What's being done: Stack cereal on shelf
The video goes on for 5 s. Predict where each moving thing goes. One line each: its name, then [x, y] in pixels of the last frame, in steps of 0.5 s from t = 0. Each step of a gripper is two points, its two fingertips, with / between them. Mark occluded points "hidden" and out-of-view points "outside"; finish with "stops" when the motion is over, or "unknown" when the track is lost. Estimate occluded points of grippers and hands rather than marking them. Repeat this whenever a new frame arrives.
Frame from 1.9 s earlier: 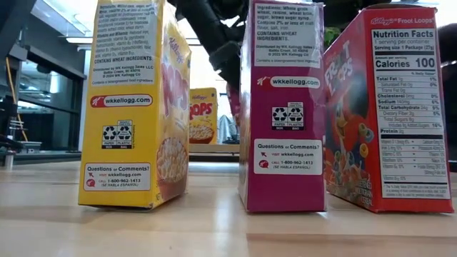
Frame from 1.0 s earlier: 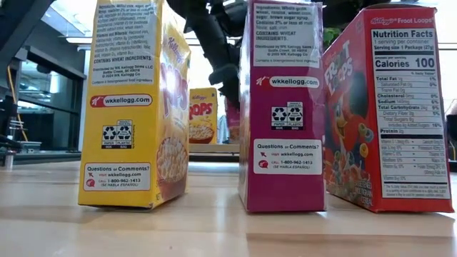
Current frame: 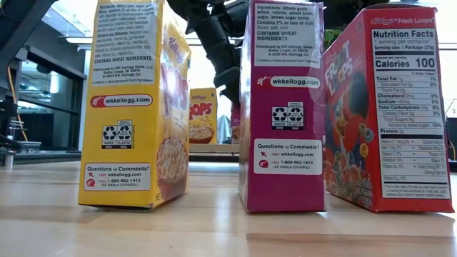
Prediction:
left gripper: [241, 108]/[257, 101] [243, 96]/[259, 88] [241, 75]/[258, 68] [234, 36]/[244, 24] outside outside outside outside outside outside outside
right gripper: outside outside outside outside outside outside [286, 14]/[328, 12] outside [286, 18]/[343, 7] [300, 41]/[348, 33] [303, 34]/[364, 28]

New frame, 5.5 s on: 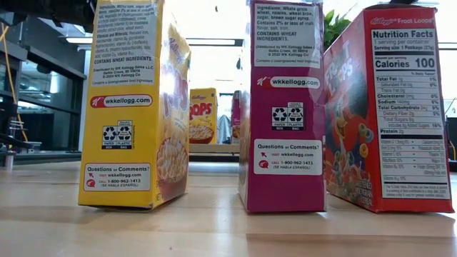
red Froot Loops box: [387, 111] [385, 111] [384, 110] [387, 111] [392, 111] [401, 110] [402, 94] [389, 34] hidden hidden [222, 48]
right gripper: [303, 18]/[382, 14] [308, 24]/[393, 21] [313, 31]/[405, 29] [322, 43]/[412, 40] [332, 56]/[413, 53] [346, 77]/[411, 71] [355, 66]/[409, 62] [365, 7]/[403, 2] outside outside [222, 31]/[233, 29]

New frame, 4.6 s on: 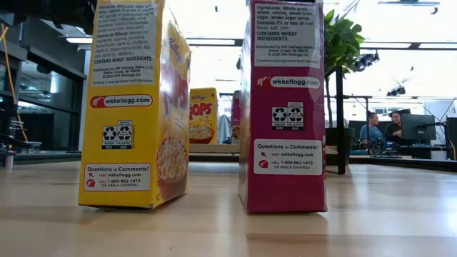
red Froot Loops box: hidden [221, 48] [217, 45] [213, 42] [210, 38] [203, 48] [173, 41] hidden hidden [164, 69] hidden
left gripper: outside outside [174, 26]/[184, 12] [183, 32]/[191, 21] [198, 42]/[203, 36] [192, 53]/[198, 53] [162, 45]/[168, 43] [149, 45]/[155, 44] [146, 59]/[152, 58] [153, 77]/[159, 75] [150, 96]/[156, 95]
right gripper: outside [221, 31]/[232, 29] [216, 28]/[226, 26] [211, 23]/[221, 21] [206, 18]/[217, 15] [215, 15]/[211, 4] outside outside outside outside outside

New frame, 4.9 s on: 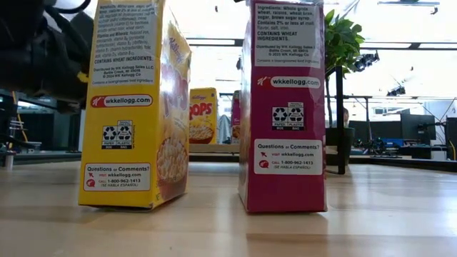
left gripper: [150, 93]/[156, 91] [151, 111]/[157, 109] [152, 116]/[158, 115] [150, 111]/[159, 109] [146, 106]/[162, 104] [143, 96]/[161, 93] [139, 89]/[159, 86] [135, 69]/[154, 66] [125, 39]/[144, 36] outside outside

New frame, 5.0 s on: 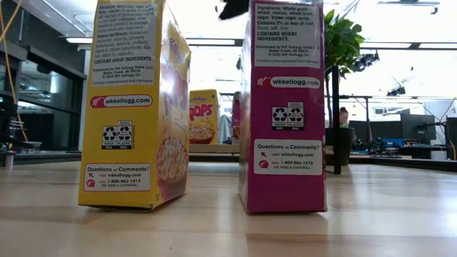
right gripper: [219, 19]/[228, 16] [194, 85]/[204, 79] [173, 109]/[183, 106] [164, 113]/[176, 112] [158, 110]/[171, 110] [155, 107]/[168, 107] [158, 116]/[172, 116] [162, 124]/[175, 125] [164, 126]/[177, 127] [168, 127]/[182, 128] [170, 141]/[187, 140]

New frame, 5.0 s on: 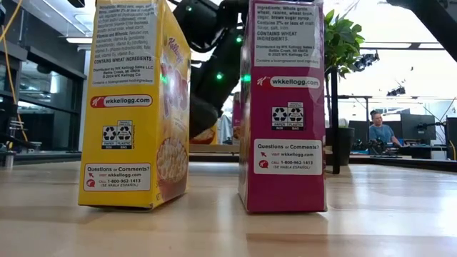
yellow Corn Pops box: [201, 118] [206, 123] [211, 138] stops
right gripper: [170, 141]/[187, 140] [168, 132]/[184, 132] [168, 131]/[184, 131] [166, 128]/[182, 128] [165, 125]/[180, 126] [170, 122]/[184, 124] [186, 119]/[198, 122] [201, 117]/[212, 119] [208, 121]/[219, 122] [204, 134]/[218, 130] [208, 138]/[220, 132]

